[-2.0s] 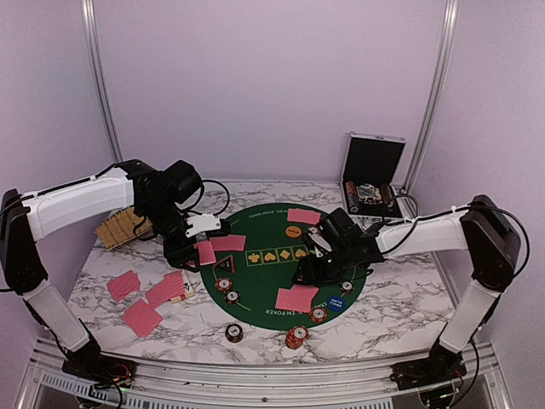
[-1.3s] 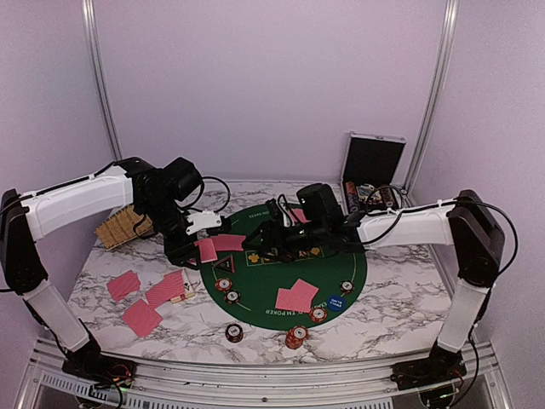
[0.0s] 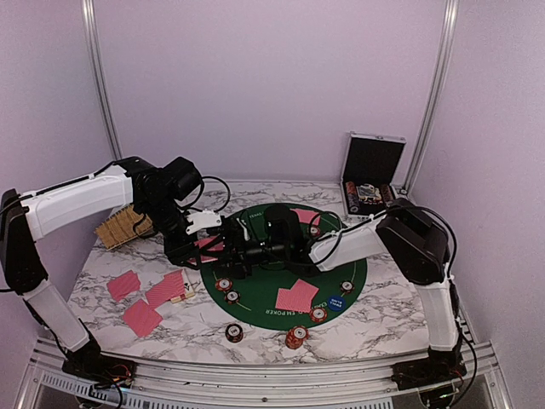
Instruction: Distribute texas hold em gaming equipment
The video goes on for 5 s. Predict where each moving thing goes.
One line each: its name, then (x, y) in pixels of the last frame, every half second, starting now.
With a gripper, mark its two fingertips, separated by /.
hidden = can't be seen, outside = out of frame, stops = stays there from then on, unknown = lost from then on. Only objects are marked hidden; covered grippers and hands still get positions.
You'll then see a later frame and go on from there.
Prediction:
robot's right gripper: (201, 252)/(210, 268) (189, 248)/(197, 265) (195, 251)/(205, 266) (207, 246)/(213, 255) (214, 242)/(222, 253) (202, 248)/(211, 260) (190, 255)/(199, 269) (192, 255)/(201, 268) (205, 249)/(212, 258) (213, 244)/(220, 254) (219, 240)/(223, 248)

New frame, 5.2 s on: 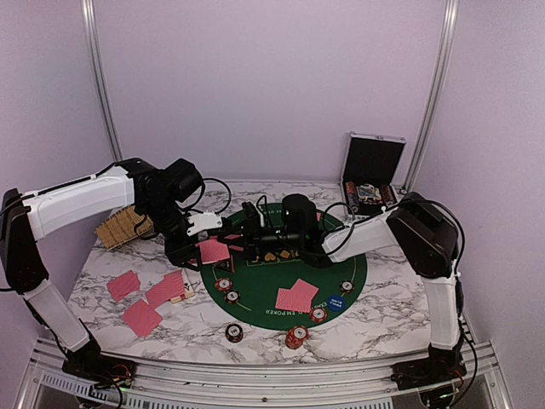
red-backed card deck: (204, 252) (204, 252) (204, 252) (201, 255) (196, 257) (192, 257) (192, 257) (192, 256) (193, 254) stops
red-backed playing card: (214, 251) (214, 251) (223, 243) (259, 217) (271, 211) (271, 229) (266, 246) (255, 260) (262, 259) stops
red-backed playing card: (205, 251) (205, 251) (205, 251) (201, 254) (196, 256) (192, 256) (192, 256) (192, 255) (193, 254) stops
robot's left gripper: (197, 252)/(200, 269) (197, 252)/(200, 269) (197, 252)/(200, 270) (194, 254)/(197, 272) (189, 255)/(192, 272) (183, 257)/(187, 274) (183, 257)/(186, 274) (184, 255)/(187, 272) stops
robot's right gripper: (219, 239)/(222, 247) (220, 242)/(221, 245) (231, 245)/(231, 245) (270, 210)/(270, 210) (281, 212)/(281, 212) (283, 234)/(283, 234) (259, 249)/(259, 249) (256, 266)/(256, 266) (267, 262)/(267, 260) (263, 275)/(265, 259) (278, 225)/(291, 209)

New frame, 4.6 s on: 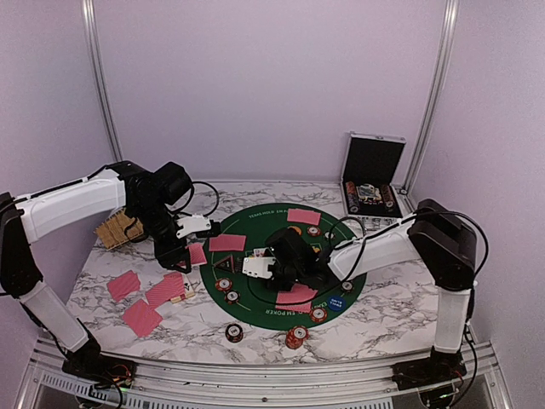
red-backed card deck: (193, 254) (196, 251) (201, 249) (203, 249) (204, 248) stops
red-backed playing card: (193, 253) (196, 250) (201, 248) (203, 248) (204, 247) (204, 244) stops
robot's left gripper: (185, 254)/(188, 271) (187, 252)/(190, 269) (191, 250)/(195, 266) (193, 250)/(197, 267) (194, 251)/(197, 267) (196, 245)/(199, 261) stops
robot's right gripper: (263, 276)/(266, 258) (279, 209)/(301, 193) (259, 218)/(273, 226) (228, 233)/(239, 248) (232, 233)/(241, 250) (214, 247)/(224, 263) (199, 245)/(208, 262) (191, 247)/(200, 264) (192, 248)/(200, 263) (200, 246)/(206, 259) (209, 243)/(213, 253)

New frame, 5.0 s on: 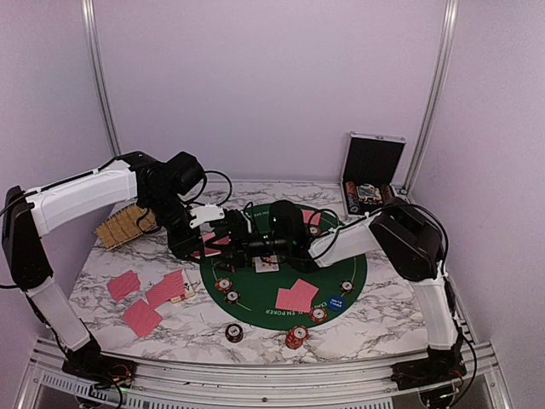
red-backed playing card: (209, 244) (208, 245) (207, 246) (207, 246) (206, 246) (211, 246) (213, 247) (214, 248) (218, 246) (229, 237) (248, 232)
robot's right gripper: (209, 243)/(213, 253) (217, 239)/(220, 249) (206, 242)/(210, 253) (194, 249)/(198, 262) (192, 248)/(196, 259) (206, 243)/(210, 254) (212, 241)/(214, 248) (218, 233)/(220, 239) (220, 245)/(220, 245) (231, 239)/(231, 239) (255, 223)/(255, 223)

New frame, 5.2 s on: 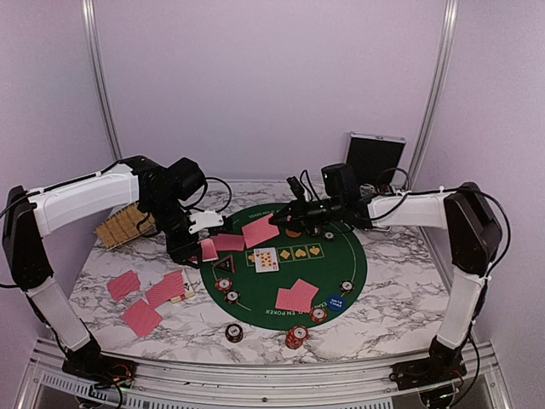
red-backed playing card: (261, 231) (266, 233) (272, 234) (276, 246) (277, 256) stops
red-backed playing card: (205, 250) (202, 250) (198, 251) (197, 251) (197, 251) (197, 251) (197, 250) (197, 249) (198, 244) stops
robot's right gripper: (270, 221)/(270, 221) (269, 215)/(269, 215) (286, 226)/(286, 226) (278, 245)/(278, 245) (275, 265)/(276, 260) (272, 274)/(276, 250) (276, 183)/(297, 172) (277, 197)/(276, 216) (248, 183)/(255, 199) (244, 200)/(265, 211) (291, 177)/(317, 191)

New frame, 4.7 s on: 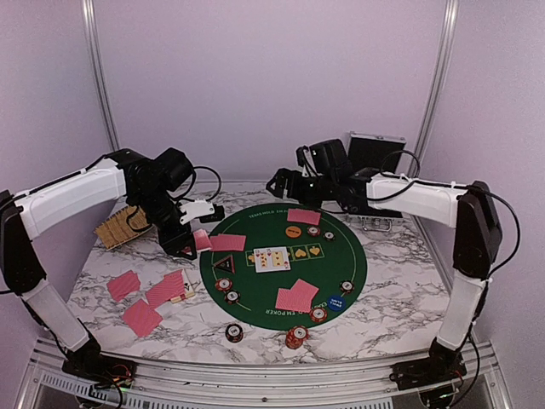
robot's right gripper: (266, 187)/(294, 195) (285, 197)/(311, 208) (232, 224)/(251, 237) (215, 238)/(229, 254) (203, 239)/(215, 256) (193, 239)/(204, 257) (192, 245)/(200, 263) (203, 237)/(210, 253) (205, 236)/(213, 251) (191, 242)/(198, 257) (200, 241)/(206, 253)

